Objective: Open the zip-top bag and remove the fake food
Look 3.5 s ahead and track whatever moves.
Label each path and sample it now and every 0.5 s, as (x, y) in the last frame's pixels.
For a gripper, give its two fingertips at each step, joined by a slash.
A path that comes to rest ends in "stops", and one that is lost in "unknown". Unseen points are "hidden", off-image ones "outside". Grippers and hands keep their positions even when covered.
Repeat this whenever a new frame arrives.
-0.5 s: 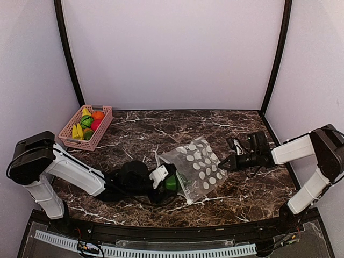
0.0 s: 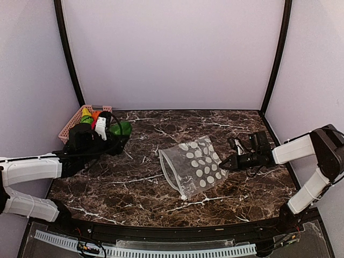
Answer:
clear zip-top bag with white dots: (192, 167) (192, 167) (192, 167) (192, 167) (186, 170) (178, 174) stops
green toy bell pepper: (121, 129) (103, 126) (86, 124) (79, 128) (78, 129) hidden (78, 129) (78, 129)
robot's left gripper: (116, 134)/(128, 137) (79, 120)/(90, 114) (72, 123)/(83, 117) (70, 127)/(84, 119) (71, 117)/(87, 109) (108, 118)/(127, 117) (131, 141)/(150, 149) (112, 137)/(134, 140)
robot's right gripper: (220, 165)/(220, 166) (220, 165)/(220, 165) (219, 165)/(219, 165) (219, 165)/(219, 165) (214, 168)/(215, 168) (204, 172)/(205, 172) (204, 165)/(213, 163) (224, 148)/(235, 144)

